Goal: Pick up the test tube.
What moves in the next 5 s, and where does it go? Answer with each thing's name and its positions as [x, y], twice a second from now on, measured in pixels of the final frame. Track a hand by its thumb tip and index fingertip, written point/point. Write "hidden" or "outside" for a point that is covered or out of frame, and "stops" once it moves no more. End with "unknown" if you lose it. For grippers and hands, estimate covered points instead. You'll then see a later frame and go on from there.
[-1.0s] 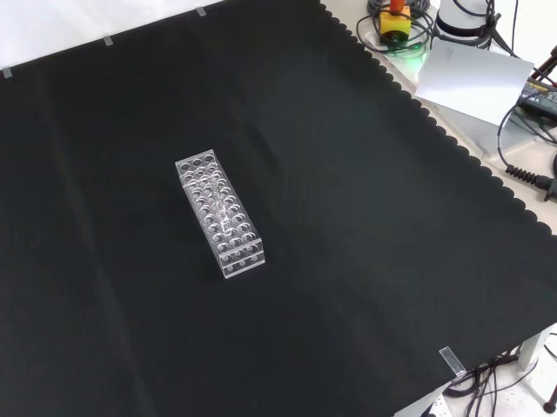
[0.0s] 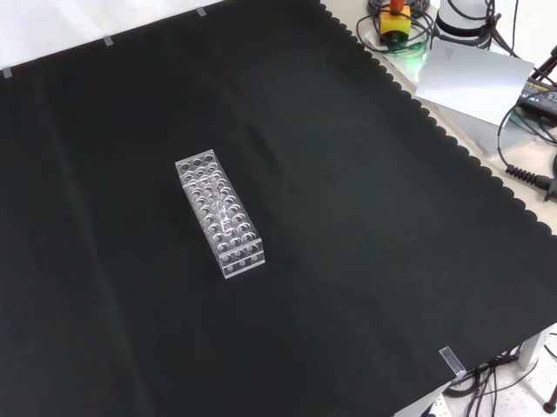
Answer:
white five-fingered robot hand: outside outside [262, 56]/[187, 46] [254, 94]/[183, 91] [246, 132]/[179, 136] [240, 166]/[177, 176] [246, 182]/[183, 196] [241, 191]/[187, 203] [233, 189]/[196, 197] [232, 194]/[201, 201] [232, 198]/[208, 201]

